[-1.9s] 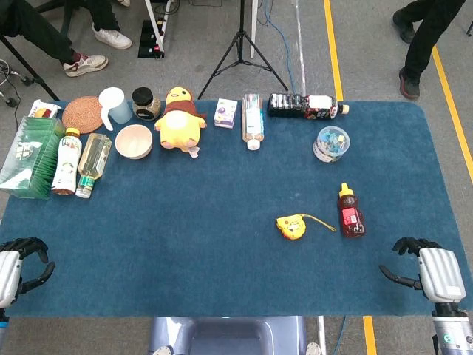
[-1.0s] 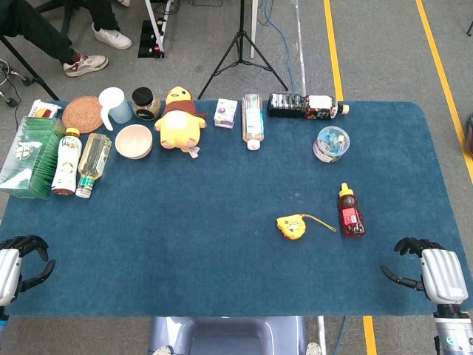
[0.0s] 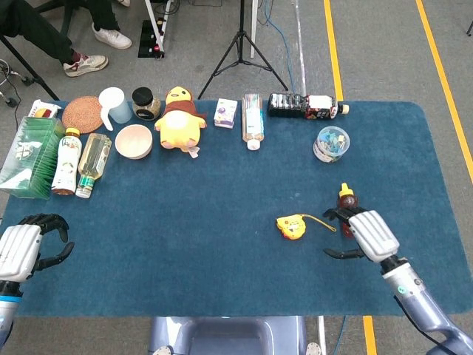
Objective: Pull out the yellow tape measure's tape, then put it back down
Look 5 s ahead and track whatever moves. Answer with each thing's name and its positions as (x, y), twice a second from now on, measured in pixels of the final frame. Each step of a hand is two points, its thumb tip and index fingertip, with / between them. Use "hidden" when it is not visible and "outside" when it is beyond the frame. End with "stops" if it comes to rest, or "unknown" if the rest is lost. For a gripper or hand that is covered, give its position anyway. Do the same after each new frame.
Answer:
yellow tape measure: (292, 226) (292, 226) (292, 226) (292, 226) (292, 226) (292, 226) (291, 227) (287, 231) (279, 239) (273, 240) (272, 237)
left robot hand: (72, 243)/(65, 241) (81, 227)/(73, 225) (81, 226)/(74, 223) (81, 228)/(73, 226) (78, 230)/(71, 228) (73, 231)/(67, 229) (75, 233)/(68, 230) (96, 233)/(90, 229) (149, 231)/(142, 226) (208, 230)/(195, 227) (222, 230)/(216, 224)
right robot hand: (324, 250)/(330, 220) (293, 242)/(291, 209) (291, 240)/(289, 209) (293, 240)/(290, 209) (293, 240)/(290, 212) (292, 240)/(290, 213) (290, 240)/(289, 215) (286, 246)/(286, 219) (278, 255)/(276, 225) (271, 258)/(270, 226) (271, 255)/(270, 223)

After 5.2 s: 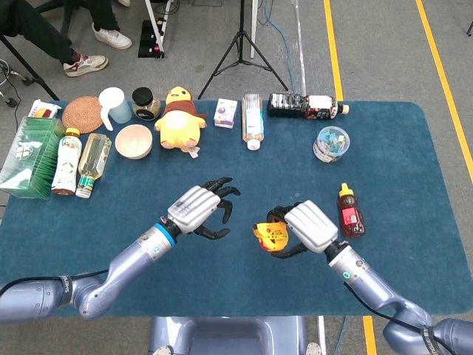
yellow tape measure: (272, 236) (264, 238) (256, 240) (254, 237) (255, 234) (257, 233) (259, 234) (265, 235) (272, 239) (279, 243) (286, 245)
left robot hand: (228, 230)/(224, 223) (234, 233)/(234, 223) (239, 233)/(239, 223) (239, 227)/(239, 222) (239, 227)/(238, 221) (240, 226)/(238, 221) (238, 225)/(235, 221) (229, 227)/(226, 222) (214, 228)/(211, 224) (194, 228)/(191, 224) (173, 230)/(170, 226)
right robot hand: (271, 254)/(270, 222) (263, 256)/(262, 224) (256, 258)/(253, 226) (253, 255)/(250, 223) (253, 252)/(251, 219) (255, 251)/(253, 218) (257, 252)/(255, 219) (264, 253)/(261, 221) (270, 256)/(268, 225) (277, 259)/(275, 229) (285, 262)/(281, 232)

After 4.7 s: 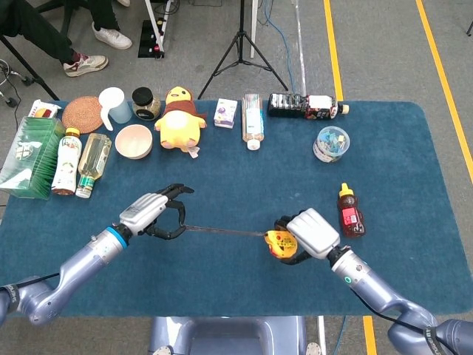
yellow tape measure: (282, 244) (288, 246) (293, 245) (294, 245) (290, 245) (281, 244) (277, 239) (278, 233) (279, 229) stops
left robot hand: (185, 227)/(182, 223) (166, 231)/(163, 228) (145, 232)/(143, 228) (131, 233)/(128, 229) (140, 235)/(137, 231) (166, 236)/(163, 231) (185, 239)/(191, 218) (158, 230)/(165, 199) (133, 229)/(139, 197) (111, 231)/(115, 201) (84, 229)/(83, 216)
right robot hand: (281, 260)/(278, 230) (287, 263)/(284, 233) (293, 261)/(289, 232) (294, 261)/(290, 232) (289, 261)/(285, 231) (280, 261)/(276, 230) (277, 256)/(273, 226) (278, 249)/(274, 221) (282, 243)/(276, 215) (287, 237)/(281, 210) (303, 229)/(305, 209)

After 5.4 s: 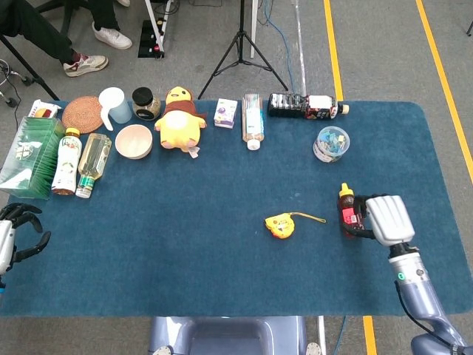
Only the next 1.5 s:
left robot hand: (50, 232)/(41, 231) (35, 248)/(26, 250) (40, 252)/(32, 255) (41, 253)/(33, 256)
right robot hand: (343, 224)/(356, 213) (385, 240)/(409, 240) (400, 248)/(425, 249) (401, 250)/(425, 249)

